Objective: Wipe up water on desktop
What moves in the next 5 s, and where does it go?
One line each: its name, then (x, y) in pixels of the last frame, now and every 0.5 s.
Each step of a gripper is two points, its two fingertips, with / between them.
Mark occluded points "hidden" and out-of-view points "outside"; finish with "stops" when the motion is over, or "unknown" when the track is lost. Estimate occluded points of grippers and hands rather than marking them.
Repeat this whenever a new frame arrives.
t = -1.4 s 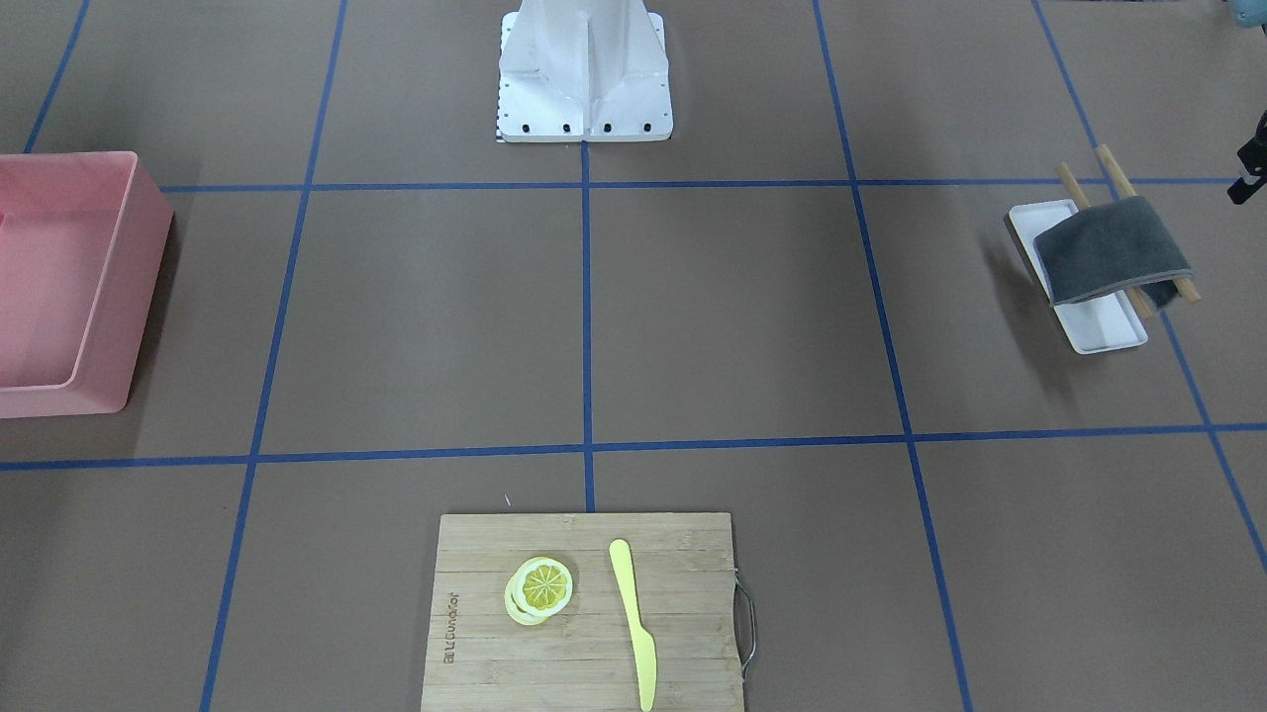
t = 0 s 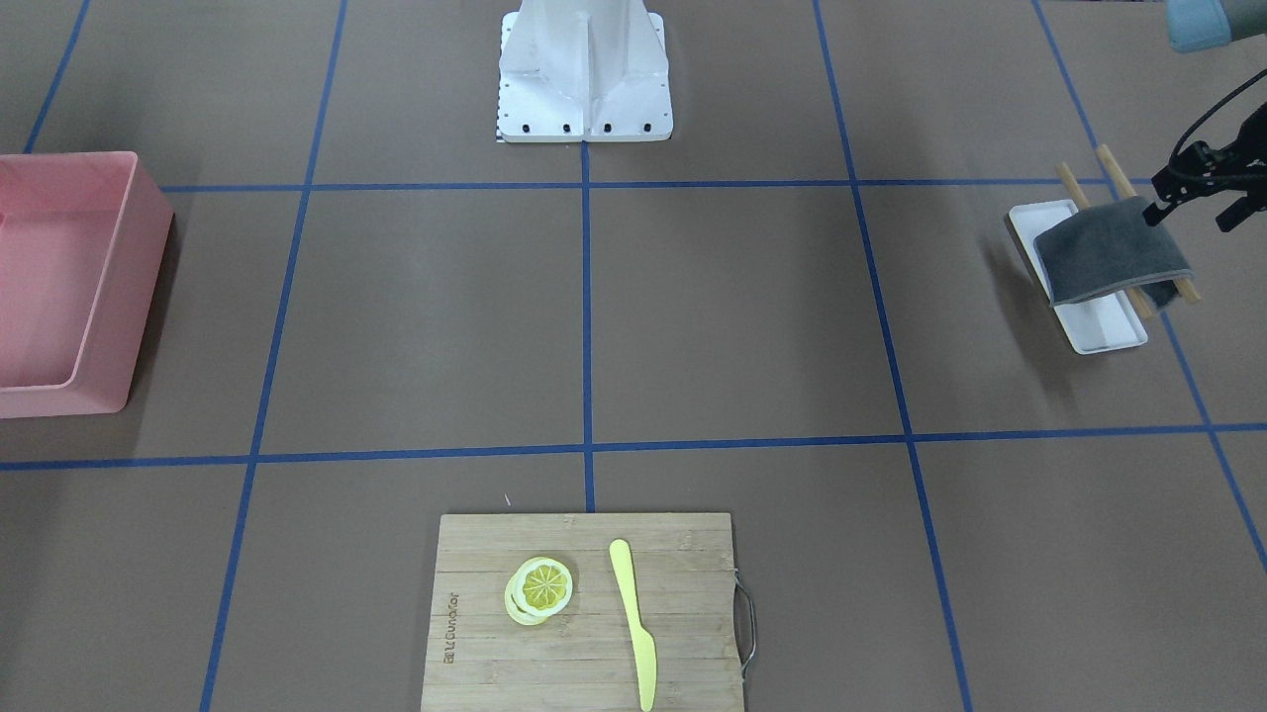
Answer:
grey cloth: (1113, 253) (1113, 253) (1113, 253) (1113, 253) (1113, 253) (1113, 253) (1112, 253) (1108, 251) (1087, 249) (1028, 247) (906, 257)
robot's left gripper: (1220, 226)/(1151, 220) (1215, 229)/(1149, 228) (1205, 234)/(1152, 233) (1197, 239)/(1153, 239) (1193, 242)/(1154, 242) (1191, 243)/(1153, 243) (1185, 251)/(1150, 250) (1152, 245)/(1150, 245) (1138, 234)/(1136, 234) (1074, 229)/(1073, 229) (926, 233)/(924, 233)
robot's right gripper: outside outside outside outside outside outside outside outside outside outside (56, 222)/outside

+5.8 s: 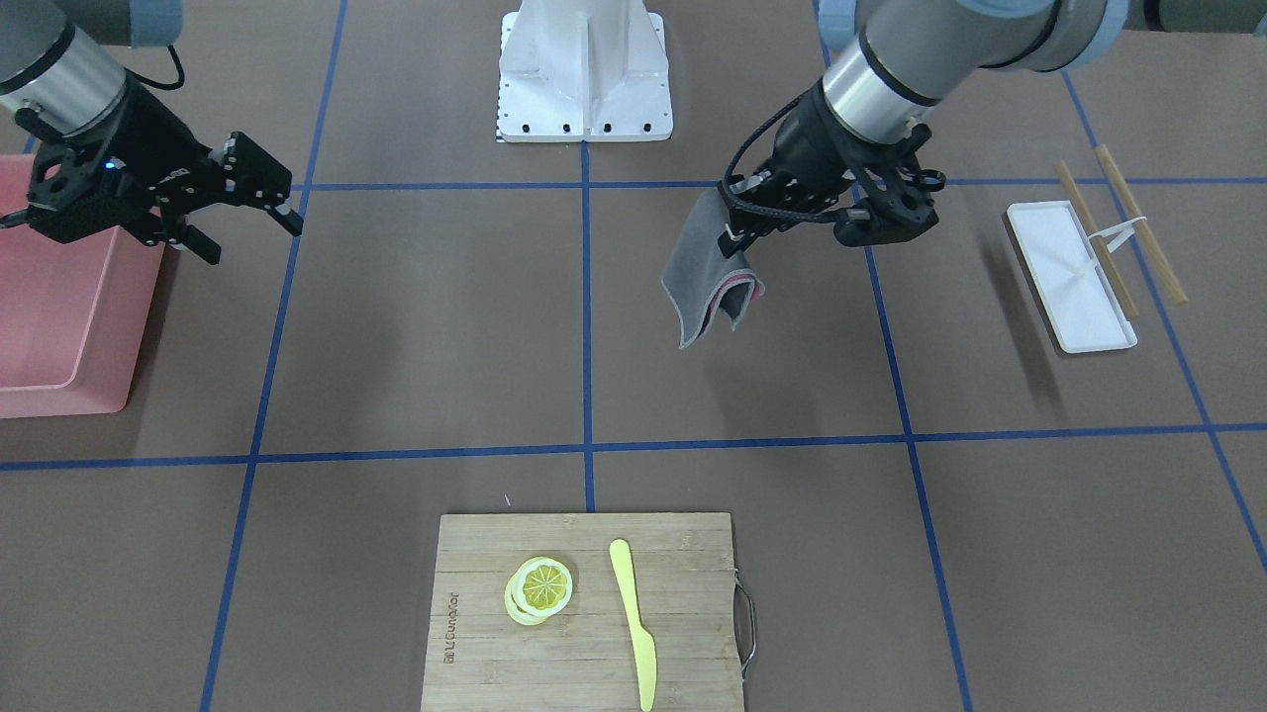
grey cloth: (709, 273) (644, 282) (606, 286) (571, 290) (555, 277) (547, 258) (539, 238) (538, 232) (538, 226) (557, 229) (555, 240)
robot's left gripper: (730, 250)/(728, 250) (656, 258)/(654, 259) (587, 273)/(585, 273) (574, 270)/(572, 270) (553, 247)/(551, 247) (538, 218)/(536, 219) (533, 204)/(531, 205) (536, 204)/(534, 204) (580, 205)/(537, 214) (684, 203)/(619, 218) (798, 199)/(741, 211)
robot's right gripper: (294, 230)/(217, 257) (422, 218)/(346, 247) (506, 204)/(433, 234) (541, 194)/(469, 226) (559, 184)/(488, 220) (565, 186)/(504, 220) (557, 198)/(521, 217) (542, 206)/(539, 208) (541, 207)/(537, 209) (569, 219)/(566, 220) (594, 223)/(590, 224)

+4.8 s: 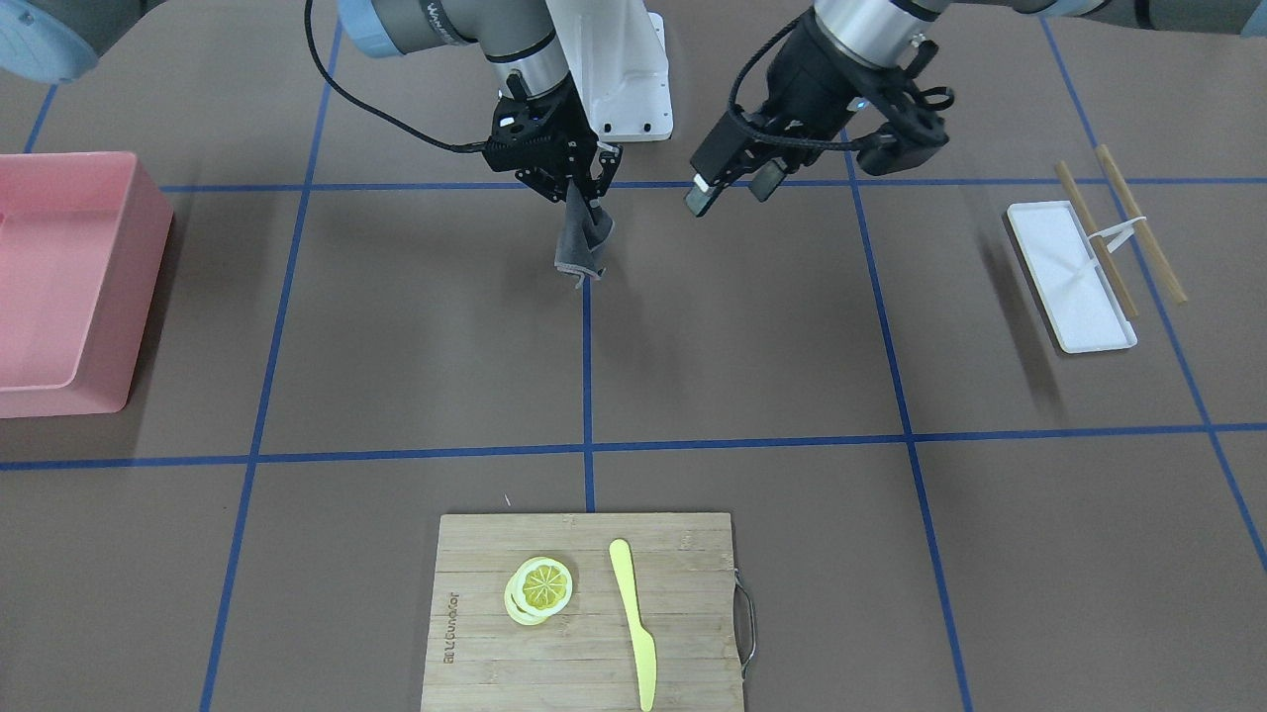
grey cloth: (582, 235) (509, 248) (436, 260) (374, 270) (314, 278) (425, 268) (475, 267) (438, 278) (403, 289) (450, 289) (498, 290)
robot's left gripper: (749, 197)/(690, 210) (858, 203)/(804, 217) (907, 216)/(856, 232) (1018, 237)/(965, 251) (1159, 240)/(1097, 248) (1219, 246)/(1150, 252) (1223, 248)/(1154, 254) (1225, 248)/(1156, 254) (1236, 246)/(1167, 253) (1246, 244)/(1178, 250) (1249, 244)/(1181, 251)
robot's right gripper: (592, 225)/(588, 226) (573, 222)/(569, 222) (445, 241)/(441, 241) (298, 247)/(295, 246) (288, 252)/(284, 252) (412, 232)/(409, 231) (560, 243)/(556, 243) (536, 247)/(532, 246) (386, 264)/(382, 264) (286, 273)/(283, 273) (412, 259)/(409, 258)

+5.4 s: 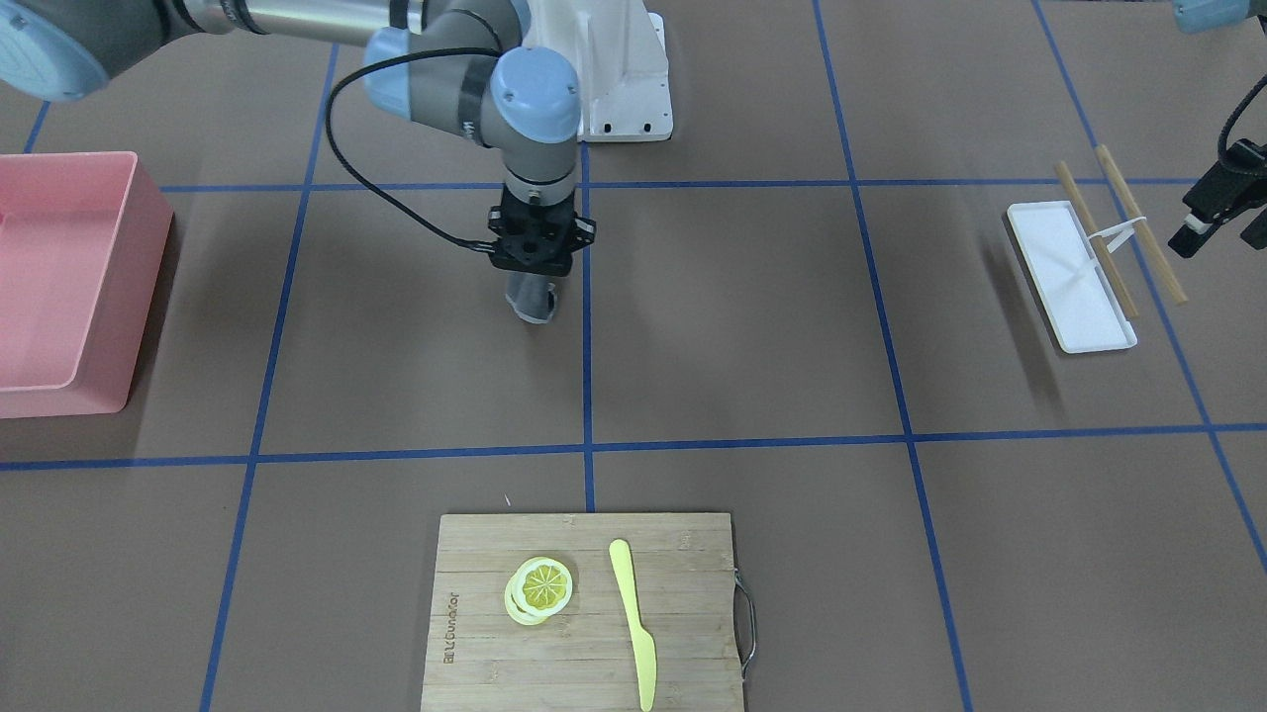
grey cloth: (533, 291) (541, 294) (434, 277) (313, 257) (244, 245) hidden hidden hidden (8, 252) (27, 279) (40, 297)
robot's left gripper: (1248, 245)/(1180, 252) (1248, 245)/(1180, 252) (1251, 245)/(1181, 251) (1258, 241)/(1190, 249) outside/(1207, 229) outside/(1224, 211) outside/(1227, 208) stops
robot's right gripper: (541, 262)/(538, 261) (556, 267)/(553, 266) (405, 256)/(402, 256) (327, 225)/(323, 224) (141, 225)/(136, 225) outside outside outside outside outside outside

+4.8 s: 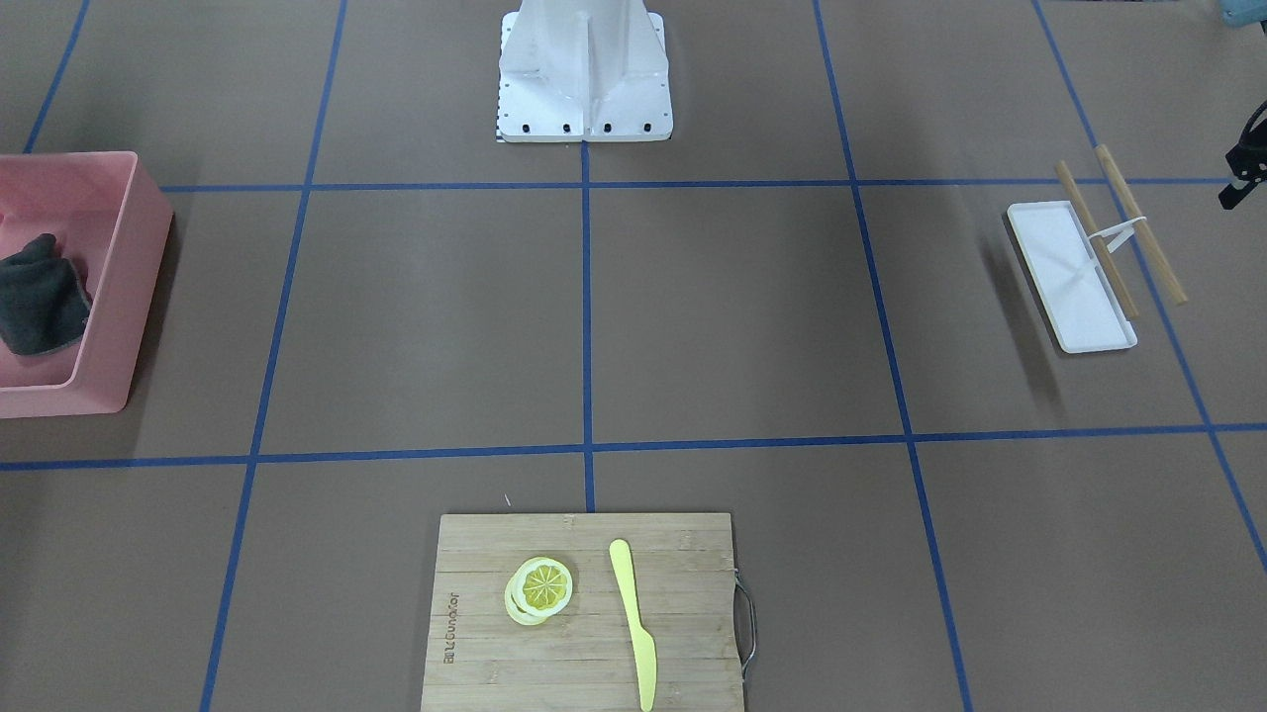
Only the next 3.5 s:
robot's left gripper: outside/(1228, 204) outside/(1240, 190) outside/(1256, 174) outside stops

